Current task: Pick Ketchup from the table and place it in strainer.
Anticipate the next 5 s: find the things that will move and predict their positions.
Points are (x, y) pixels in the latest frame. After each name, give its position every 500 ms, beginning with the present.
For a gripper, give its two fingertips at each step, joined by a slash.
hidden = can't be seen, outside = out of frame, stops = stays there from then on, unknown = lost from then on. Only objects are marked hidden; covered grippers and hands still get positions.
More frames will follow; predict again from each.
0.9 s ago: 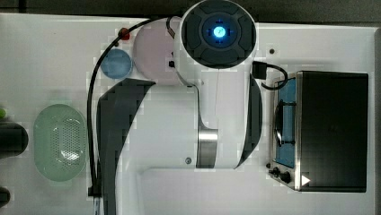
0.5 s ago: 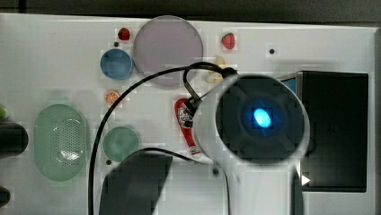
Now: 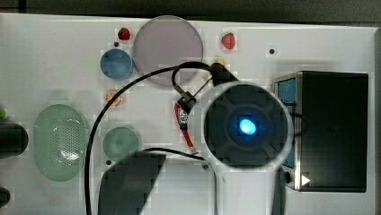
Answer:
red ketchup bottle: (187, 125) hidden (187, 125) hidden (187, 125) (187, 125) hidden hidden (169, 119) (129, 129) (77, 135)
gripper: (223, 137)/(192, 109) (209, 129)/(177, 122) (209, 118)/(179, 120) (207, 112)/(181, 117) (202, 126)/(178, 131) (197, 124)/(180, 127) (200, 119)/(183, 123) (213, 117)/(192, 120) (200, 114)/(175, 117) (137, 122)/(113, 123) (77, 135)/(55, 138)

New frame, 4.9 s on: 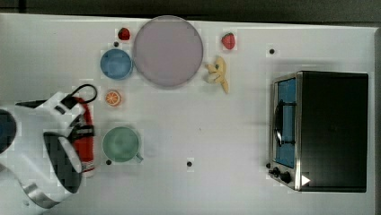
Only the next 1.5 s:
red ketchup bottle: (82, 135) (63, 134) (60, 133) hidden
gripper: (87, 132)/(65, 135) (65, 136)/(44, 135) (66, 137)/(44, 135) (74, 137)/(45, 133)

